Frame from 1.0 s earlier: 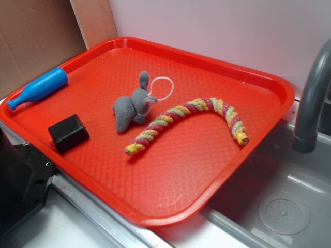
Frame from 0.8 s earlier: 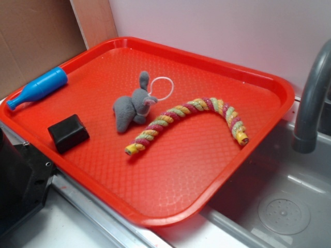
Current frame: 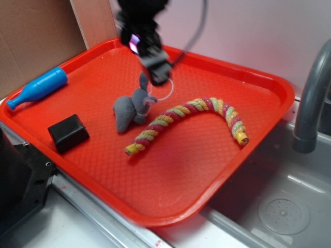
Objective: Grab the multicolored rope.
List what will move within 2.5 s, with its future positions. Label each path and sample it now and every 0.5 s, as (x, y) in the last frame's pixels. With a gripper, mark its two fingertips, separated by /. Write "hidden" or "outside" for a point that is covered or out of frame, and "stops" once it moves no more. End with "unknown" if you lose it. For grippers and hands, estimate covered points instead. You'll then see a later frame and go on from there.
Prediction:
multicolored twisted rope: (188, 110) (188, 110) (188, 110) (157, 74) (125, 39) (62, 17)
gray plush bunny: (134, 105) (134, 105) (134, 105) (123, 116) (113, 126) (104, 131)
robot's right gripper: (139, 54)/(156, 76) (179, 91)/(194, 116) (185, 106)/(197, 125) (186, 111)/(193, 120) (132, 54)/(142, 60) outside

